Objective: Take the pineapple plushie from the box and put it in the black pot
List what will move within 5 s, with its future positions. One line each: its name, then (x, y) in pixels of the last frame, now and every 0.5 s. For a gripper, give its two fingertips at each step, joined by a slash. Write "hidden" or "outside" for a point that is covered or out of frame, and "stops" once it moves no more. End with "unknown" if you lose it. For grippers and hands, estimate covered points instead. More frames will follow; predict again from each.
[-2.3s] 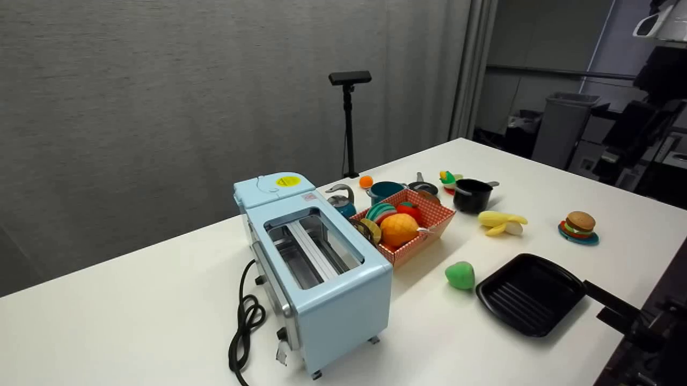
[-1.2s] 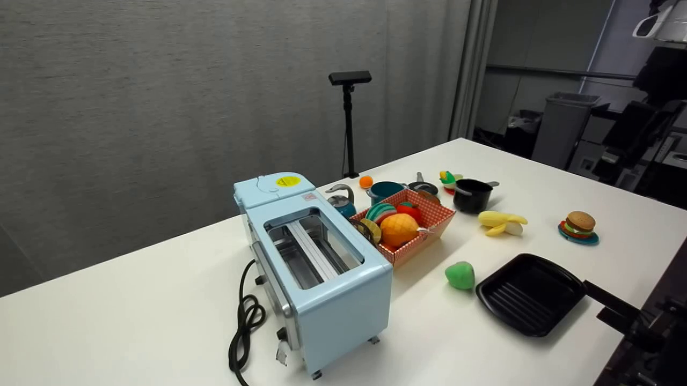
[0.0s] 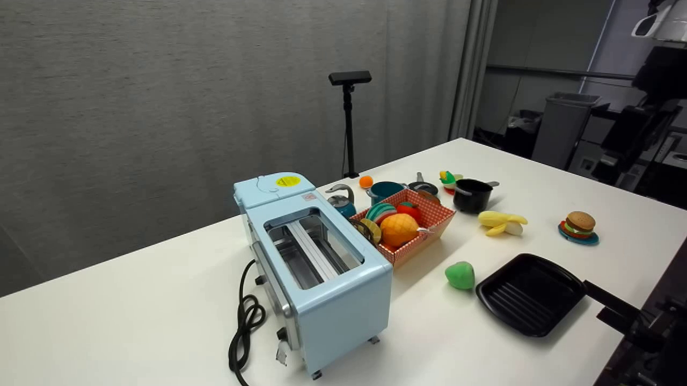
gripper: (619, 169)/(600, 177) (620, 166)/(600, 175) (614, 158)/(590, 167) (592, 149)/(567, 156) (566, 140)/(540, 146) (536, 135)/(508, 140) (500, 143)/(470, 149) (480, 153)/(450, 159) (464, 152)/(435, 158) (459, 149)/(430, 155) (459, 164)/(430, 171)

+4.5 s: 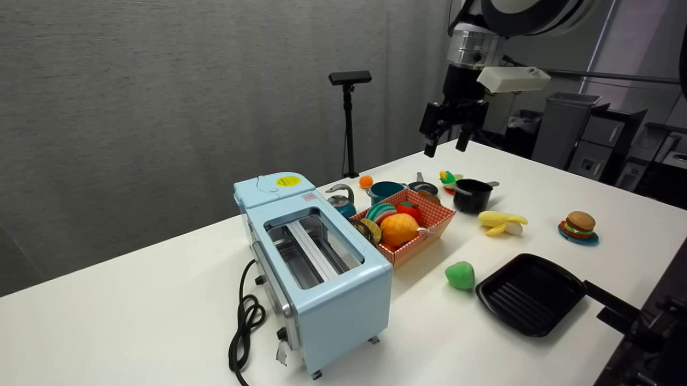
gripper: (459, 149)/(430, 155) (459, 163)/(430, 169) (454, 180)/(426, 187) (444, 192)/(417, 201) (433, 201)/(406, 211) (425, 204)/(399, 214) (421, 209)/(394, 219) (419, 214)/(393, 224) (422, 216)/(396, 226) (422, 218)/(403, 226) (415, 221)/(412, 223)

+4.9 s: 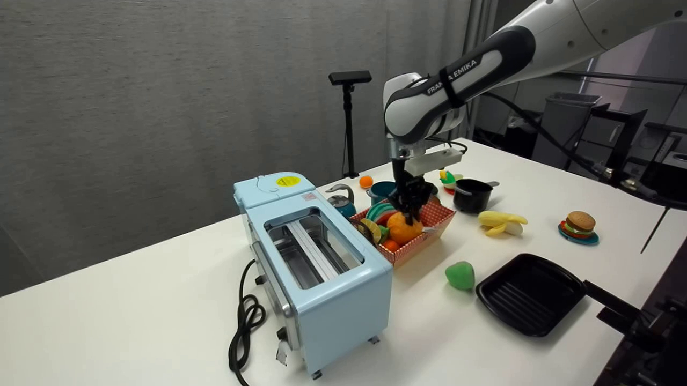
pineapple plushie: (399, 228) (399, 220) (404, 206) (422, 187) (445, 173) (457, 165) (463, 156) (469, 147) (471, 145) (477, 141) (481, 139)
gripper: (416, 221)/(411, 224) (414, 218)/(413, 218) (417, 198)/(415, 198) (438, 177)/(436, 177) (462, 164)/(461, 164) (473, 157)/(472, 157) (481, 149)/(479, 149) (487, 141)/(485, 141) (489, 139)/(487, 139) (496, 135)/(495, 134) (501, 133)/(499, 133)

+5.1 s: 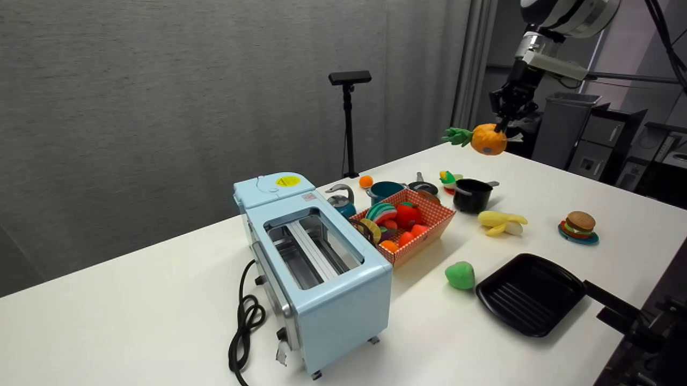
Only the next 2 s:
pineapple plushie: (482, 138) (480, 157) (477, 176) (476, 189) (476, 189)
gripper: (501, 133)/(499, 133) (517, 124)/(515, 123) (522, 122)/(517, 120) (525, 127)/(502, 120) (528, 127)/(498, 119)

